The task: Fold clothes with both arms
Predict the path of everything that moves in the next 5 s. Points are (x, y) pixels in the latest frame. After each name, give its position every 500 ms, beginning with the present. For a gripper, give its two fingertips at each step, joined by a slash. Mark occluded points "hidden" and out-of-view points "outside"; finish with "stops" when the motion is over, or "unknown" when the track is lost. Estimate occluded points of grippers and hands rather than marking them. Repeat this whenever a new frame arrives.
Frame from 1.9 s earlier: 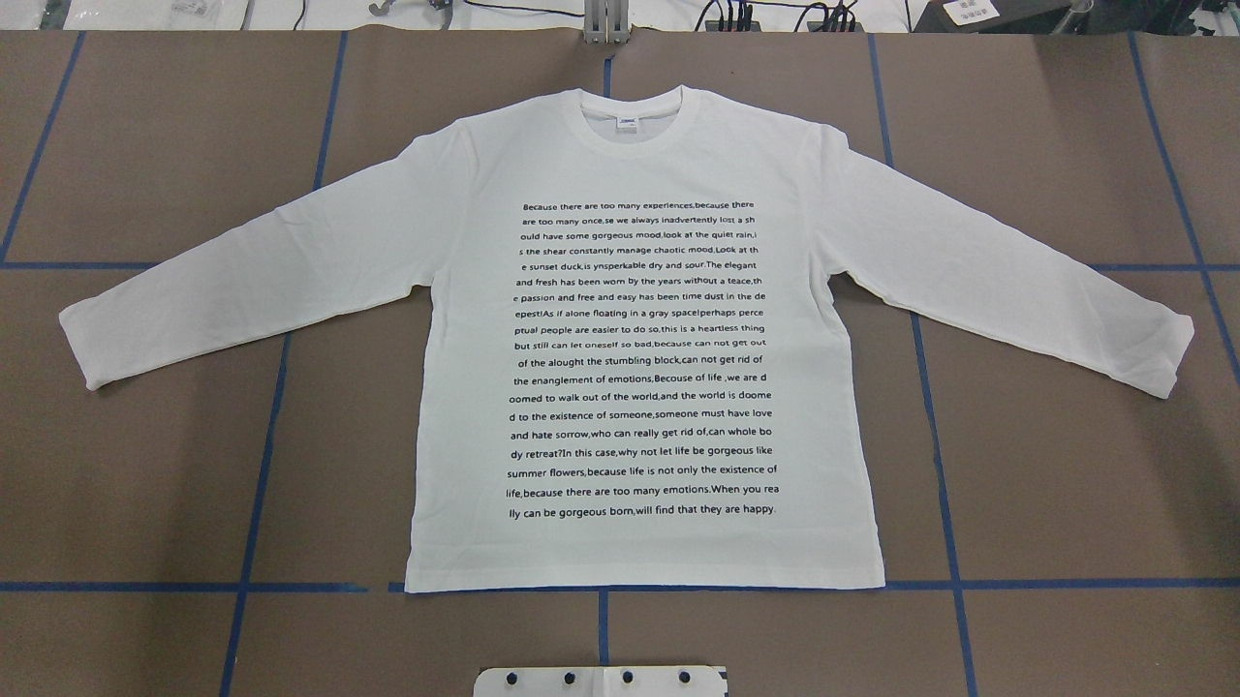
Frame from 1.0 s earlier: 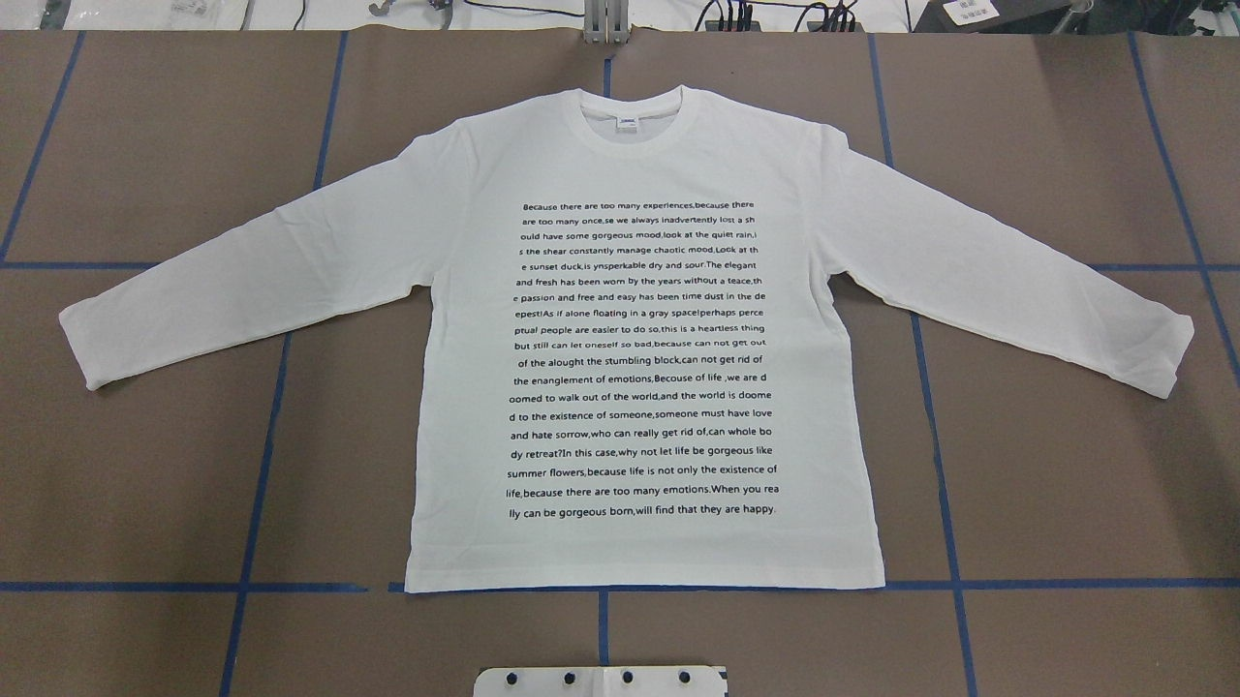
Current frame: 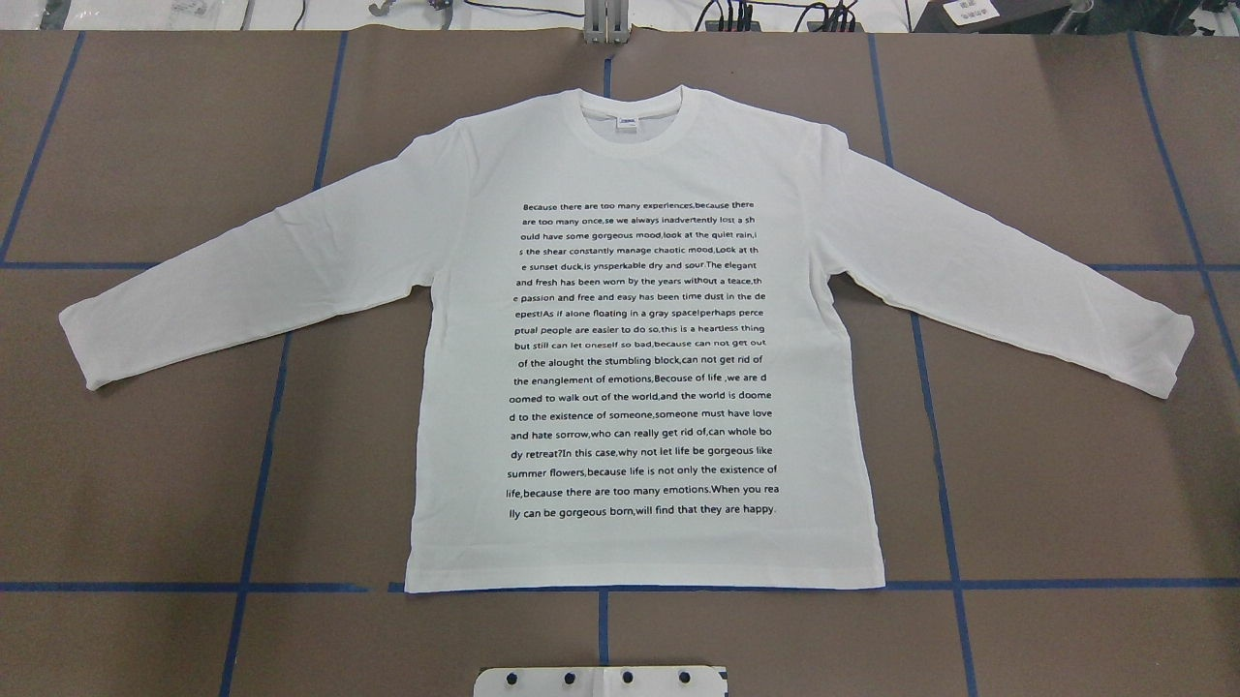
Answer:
white long-sleeve printed shirt: (632, 329) (632, 329) (632, 329) (632, 329) (632, 329) (632, 329) (632, 329) (632, 329) (627, 329) (619, 329) (596, 332)
robot's right gripper: outside (1218, 329)/outside (1169, 320)/(1228, 325) (1168, 323)/(1227, 330) (1171, 331)/(1227, 338) (1167, 333)/(1219, 340) (1170, 337)/(1207, 342) (1178, 334)/(1179, 334) (1143, 301)/(1144, 302) (996, 246)/(997, 247) (733, 196)/(734, 197)

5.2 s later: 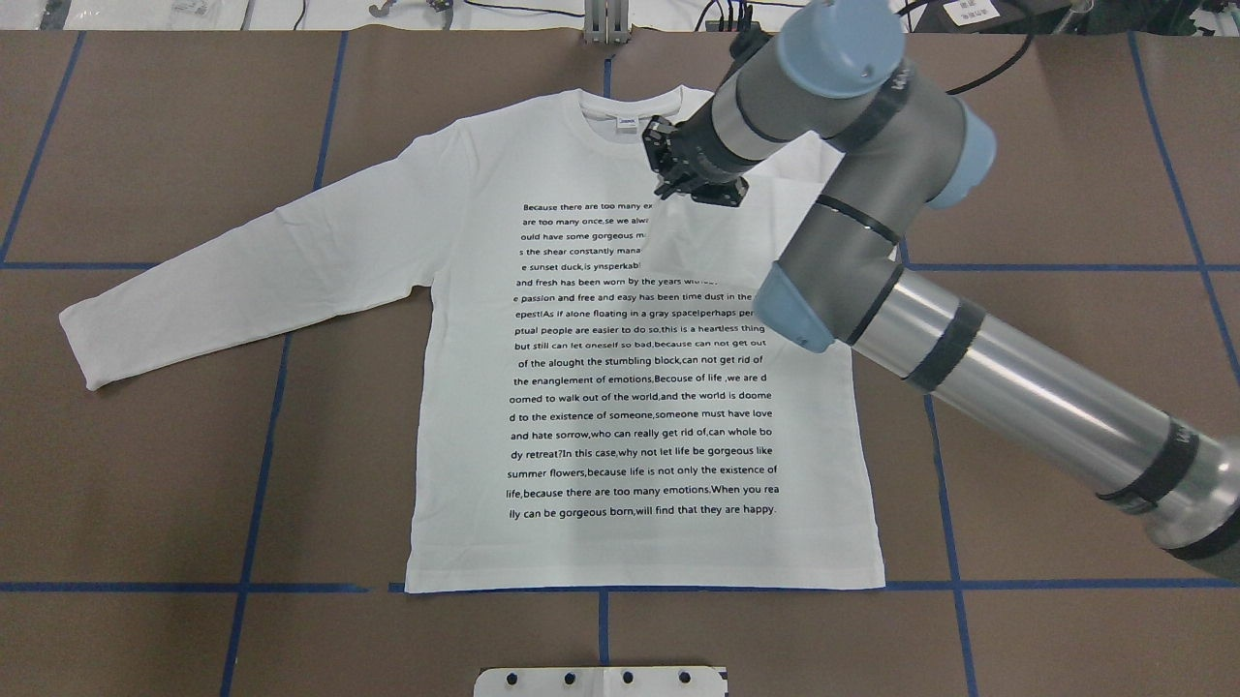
robot's left gripper: outside outside outside outside outside outside outside outside/(30, 334) (20, 313)/(72, 312) (46, 322)/(92, 322) (53, 326)/(91, 326)
robot's right gripper: (654, 192)/(655, 193) (505, 219)/(506, 219) (476, 247)/(478, 247) (462, 252)/(464, 253) (451, 254)/(456, 256) (415, 237)/(464, 265) (423, 207)/(490, 251) (516, 186)/(578, 232) (531, 187)/(592, 233) stops

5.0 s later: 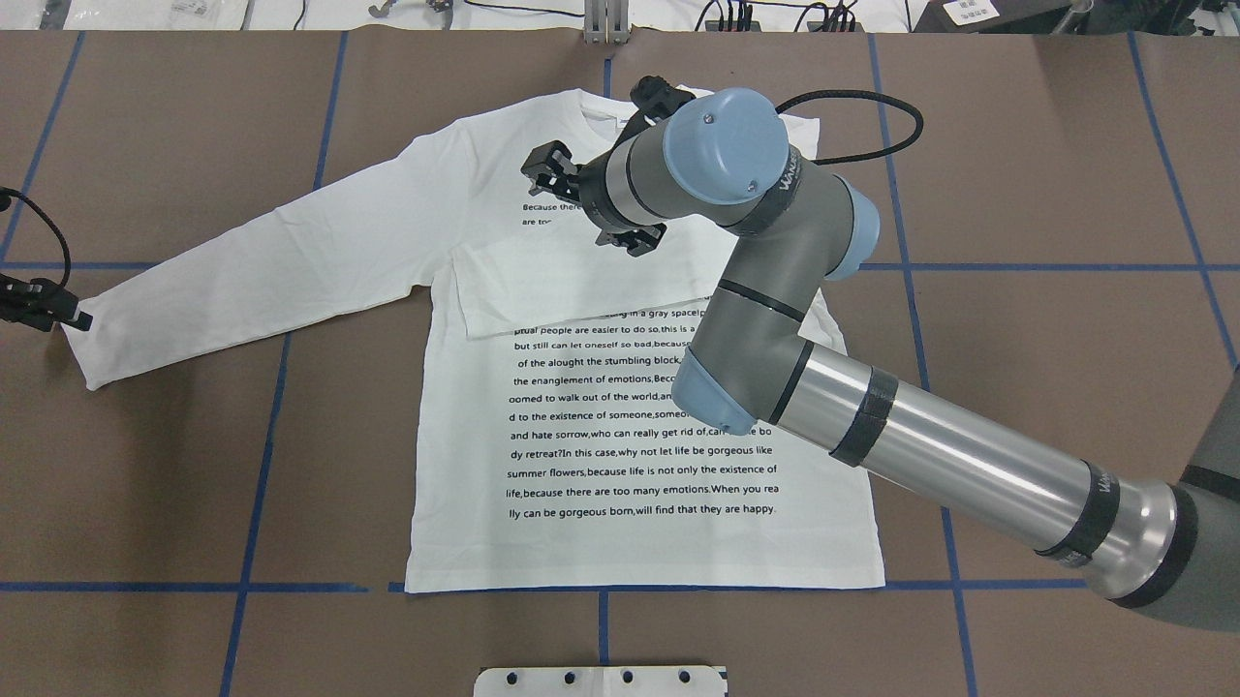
white long-sleeve printed shirt: (581, 337) (581, 337) (583, 337) (591, 337) (611, 339) (627, 344) (633, 347) stops
robot's left gripper: (53, 326)/(90, 326) (57, 328)/(86, 328) (76, 326)/(76, 326) (125, 277)/(125, 277) (364, 206)/(364, 206) (635, 186)/(635, 185) (770, 213)/(771, 212) (793, 259)/(793, 259) (796, 265)/(821, 247) (709, 293)/(748, 268) (565, 326)/(606, 306)
robot's right gripper: (538, 190)/(599, 236) (538, 191)/(599, 236) (540, 192)/(601, 237) (587, 193)/(647, 239) (752, 167)/(811, 209) (912, 190)/(971, 221) (955, 195)/(1013, 225) (961, 195)/(1020, 226) (961, 197)/(1019, 228) (933, 251)/(992, 289) (863, 390)/(922, 434)

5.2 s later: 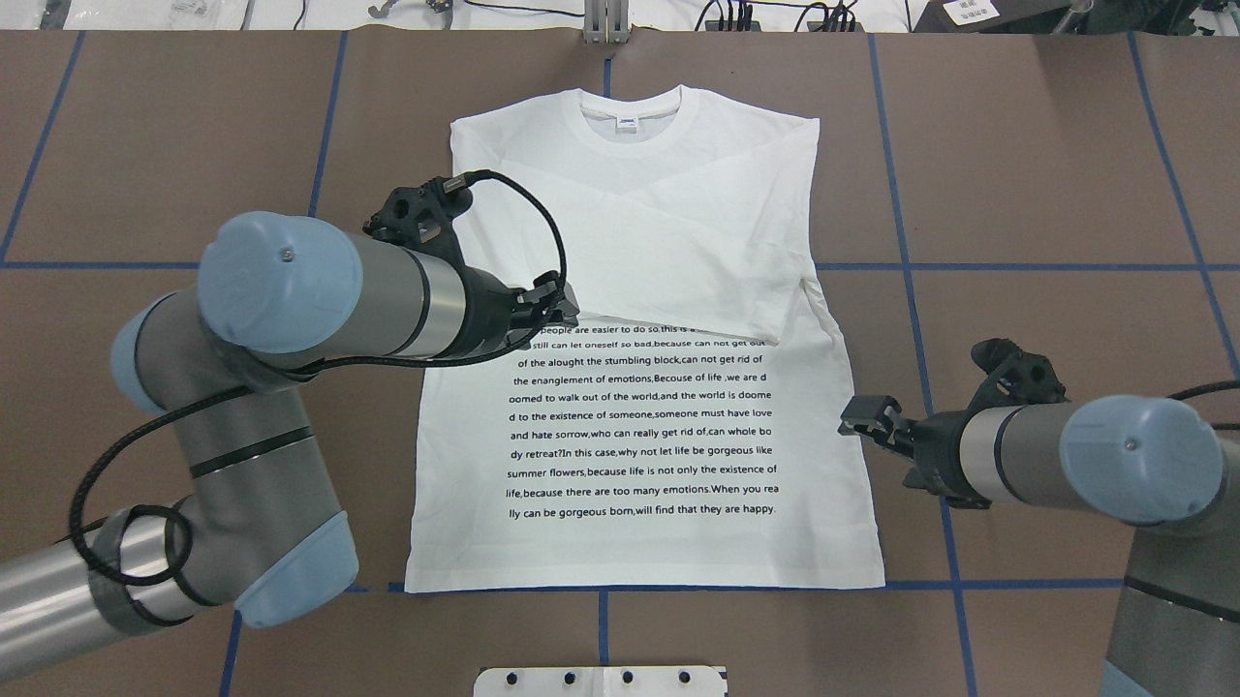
robot's left gripper: (534, 338)/(577, 318) (480, 397)/(525, 375) (469, 465)/(514, 441) (464, 477)/(509, 453) (462, 480)/(507, 456) (436, 504)/(481, 481) (405, 581)/(450, 557) (391, 611)/(436, 588) (391, 609)/(434, 588) (396, 598)/(427, 584) (413, 590)/(414, 590)
robot's right gripper: (847, 423)/(907, 469) (830, 499)/(890, 552) (836, 538)/(894, 590) (839, 549)/(896, 599) (845, 561)/(886, 597) (860, 578)/(862, 580) stops

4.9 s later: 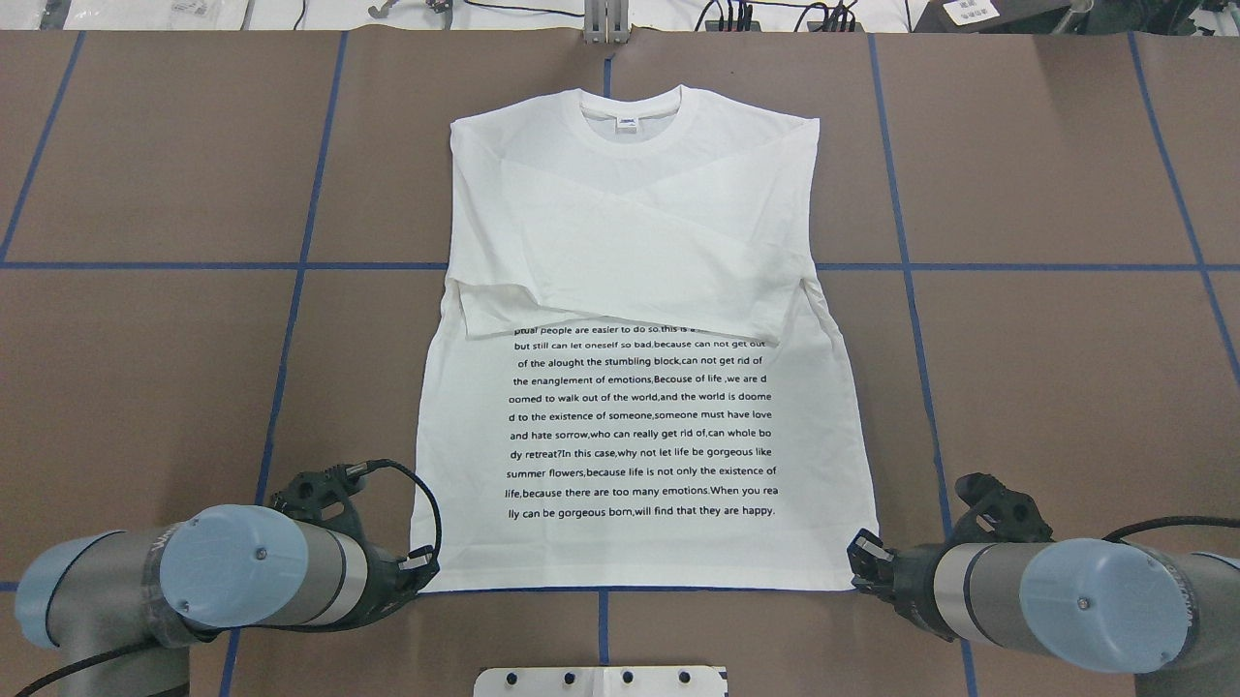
white long-sleeve printed shirt: (637, 348) (637, 351) (634, 379) (629, 421) (629, 389) (628, 328) (628, 295) (625, 289) (622, 283) stops
robot's left gripper: (412, 591)/(413, 591) (420, 589)/(421, 589) (405, 634)/(406, 634) (393, 692)/(394, 692) (405, 550)/(405, 549) (439, 337)/(440, 337) (427, 195)/(428, 195) (436, 172)/(436, 172) (437, 178)/(437, 178) (431, 181)/(431, 181) (417, 188)/(421, 187)
robot's right gripper: (859, 580)/(861, 581) (859, 579)/(861, 581) (872, 610)/(875, 612) (870, 651)/(873, 653) (894, 517)/(897, 520) (847, 352)/(849, 354) (846, 243)/(848, 244) (812, 189)/(815, 190) (797, 179)/(799, 180) (793, 172)/(795, 173) (790, 171)/(792, 172)

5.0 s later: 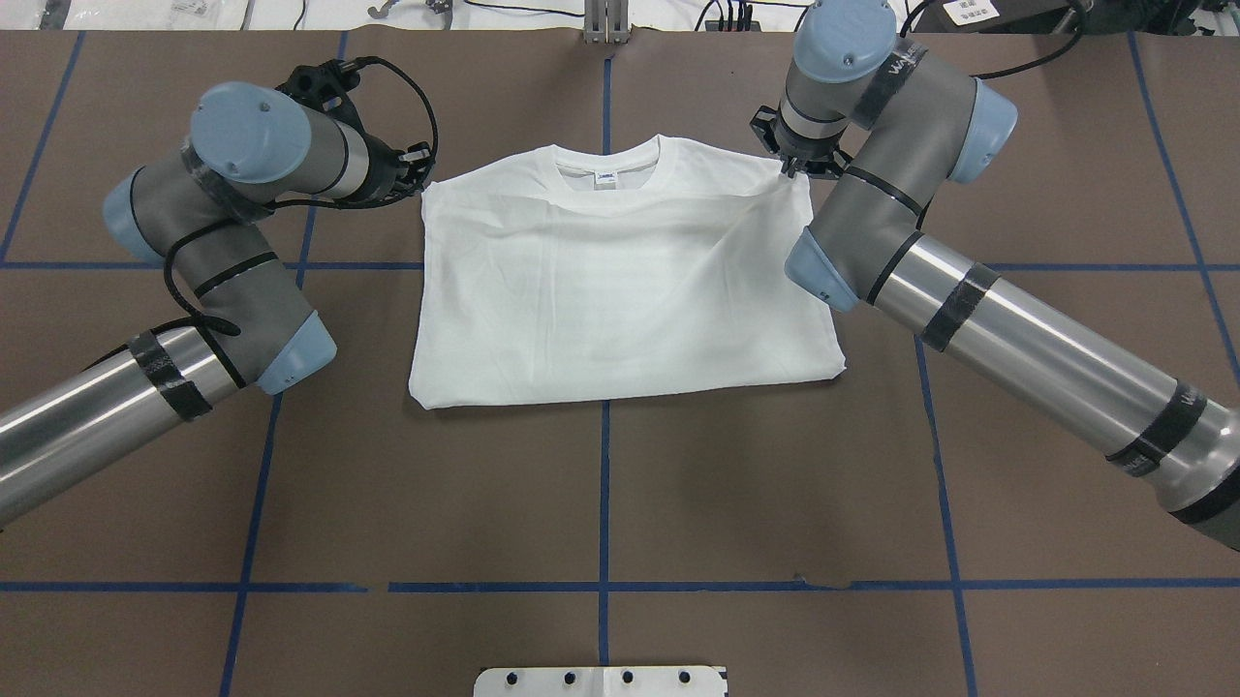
white long-sleeve printed shirt: (620, 277) (620, 277) (620, 277) (620, 277) (620, 277) (619, 277) (624, 293) (636, 321) (681, 416) (710, 480) (721, 503)
robot's left gripper: (417, 189)/(421, 187) (400, 193)/(427, 181) (398, 194)/(425, 181) (399, 191)/(426, 179) (399, 190)/(426, 178) (401, 188)/(429, 176) (402, 187)/(429, 174) (410, 185)/(438, 173) (409, 277)/(441, 258) (453, 427)/(490, 400) (465, 486)/(505, 457)
robot's right gripper: (790, 171)/(792, 172) (773, 156)/(808, 178) (790, 240)/(832, 277) (805, 307)/(843, 351) (802, 334)/(837, 378) (803, 338)/(836, 378) (819, 363)/(820, 364) (816, 448)/(816, 449) (827, 619)/(827, 620) outside outside

